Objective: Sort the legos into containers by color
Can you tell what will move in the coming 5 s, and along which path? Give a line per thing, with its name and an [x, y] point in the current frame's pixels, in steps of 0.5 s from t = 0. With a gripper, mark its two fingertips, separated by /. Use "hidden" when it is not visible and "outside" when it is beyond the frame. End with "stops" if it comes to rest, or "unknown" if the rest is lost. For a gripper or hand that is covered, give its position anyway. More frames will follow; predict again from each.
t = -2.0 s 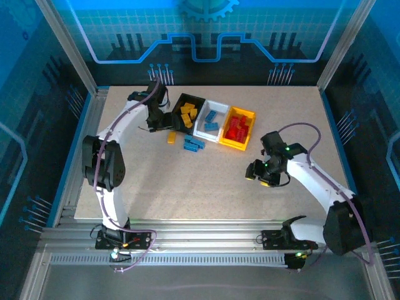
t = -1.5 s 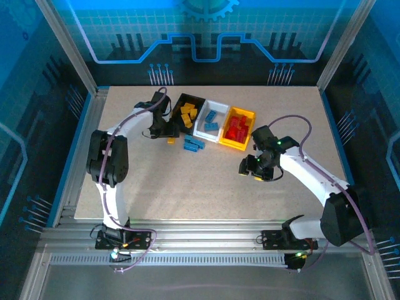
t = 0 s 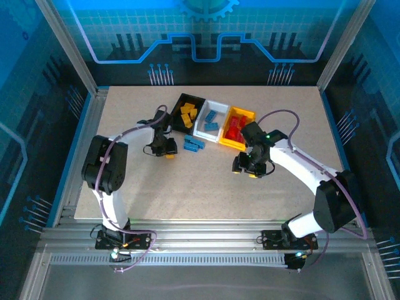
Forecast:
yellow lego brick: [170, 153] [178, 154] [186, 133] [189, 125] [190, 115] [185, 115] [182, 117] [182, 118] [184, 118] hidden hidden
robot's left gripper: [167, 154]/[173, 153] [176, 158]/[181, 155] [185, 134]/[189, 130] [189, 125]/[193, 121] [189, 116]/[193, 111] [187, 115]/[191, 110] [185, 117]/[191, 110] [176, 125]/[189, 116] [178, 149]/[198, 149] [180, 148]/[199, 152] [183, 147]/[200, 151]
robot's right gripper: [236, 171]/[249, 175] [236, 176]/[249, 180] [242, 181]/[255, 186] [247, 182]/[259, 187] [248, 184]/[260, 189] [249, 186]/[261, 191] [250, 187]/[262, 192] [249, 188]/[261, 193] [244, 188]/[256, 192] stops

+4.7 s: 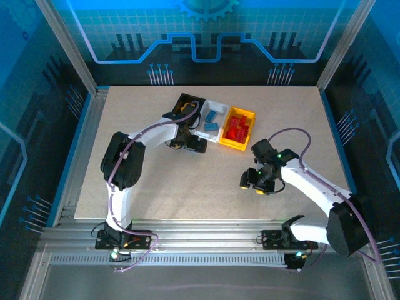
robot's left gripper: [181, 146]/[200, 150] [184, 148]/[198, 152] [181, 154]/[193, 156] [181, 148]/[195, 148] [200, 119]/[213, 117] [202, 121]/[215, 118] [202, 121]/[216, 117] [198, 120]/[213, 116] [178, 131]/[199, 131] [182, 137]/[202, 142] [182, 144]/[201, 149]
robot's right gripper: [244, 186]/[256, 191] [243, 186]/[256, 190] [242, 184]/[254, 189] [240, 184]/[252, 189] [242, 185]/[254, 190] [246, 190]/[258, 195] [246, 190]/[258, 195] [245, 190]/[257, 195] [241, 181]/[253, 186] [241, 170]/[255, 174] [240, 170]/[253, 178]

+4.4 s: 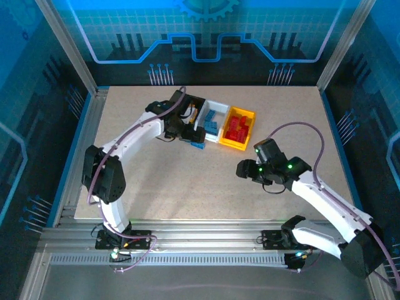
robot's left gripper: [179, 137]/[200, 140] [182, 142]/[201, 148] [185, 148]/[203, 152] [187, 146]/[205, 150] [187, 147]/[205, 152] [191, 145]/[207, 150] [192, 145]/[205, 149] [192, 148]/[205, 150] [201, 122]/[214, 123] [205, 122]/[218, 122] [204, 122]/[219, 122]
robot's right gripper: [239, 171]/[253, 175] [240, 170]/[253, 176] [234, 166]/[248, 174] [243, 170]/[255, 179] [247, 174]/[259, 183] [248, 175]/[260, 185] [249, 179]/[260, 188] [247, 181]/[259, 190] [249, 182]/[261, 191] [250, 180]/[263, 187] [244, 177]/[258, 183]

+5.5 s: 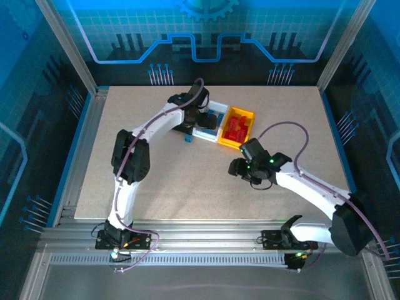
small blue lego brick: [189, 139] [189, 139] hidden hidden hidden hidden [190, 141] [188, 144] [194, 138] [206, 123] [212, 122]
robot's left gripper: [194, 124]/[211, 126] [173, 135]/[193, 137] [170, 137]/[190, 138] [181, 141]/[195, 144] [181, 141]/[196, 144] [184, 136]/[197, 139] [187, 137]/[194, 138] [184, 144]/[190, 145] [192, 137]/[198, 136] [204, 119]/[209, 117] [207, 115]/[214, 111]
robot's right gripper: [233, 170]/[246, 176] [212, 163]/[226, 166] [215, 164]/[230, 167] [219, 166]/[234, 168] [220, 166]/[235, 168] [221, 165]/[237, 167] [223, 165]/[238, 167] [221, 167]/[236, 169] [227, 170]/[242, 173] [244, 173]/[259, 178] [251, 172]/[265, 178]

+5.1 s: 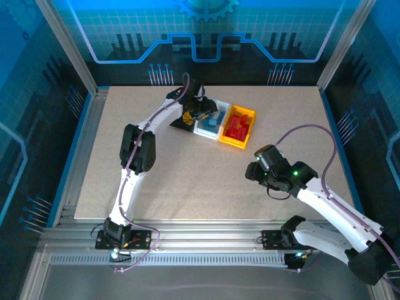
robot's left gripper: [207, 115]/[214, 111] [206, 116]/[215, 111] [199, 118]/[210, 114] [174, 128]/[190, 124] [152, 131]/[170, 121] [144, 140]/[162, 130] [119, 153]/[141, 147] [116, 149]/[139, 144] [122, 145]/[144, 142] [126, 141]/[147, 139] [126, 141]/[147, 139]
robot's right gripper: [251, 172]/[266, 178] [250, 172]/[264, 177] [251, 171]/[266, 175] [256, 148]/[273, 151] [269, 125]/[285, 128] [265, 140]/[281, 139] [260, 137]/[277, 135] [257, 138]/[273, 134] stops

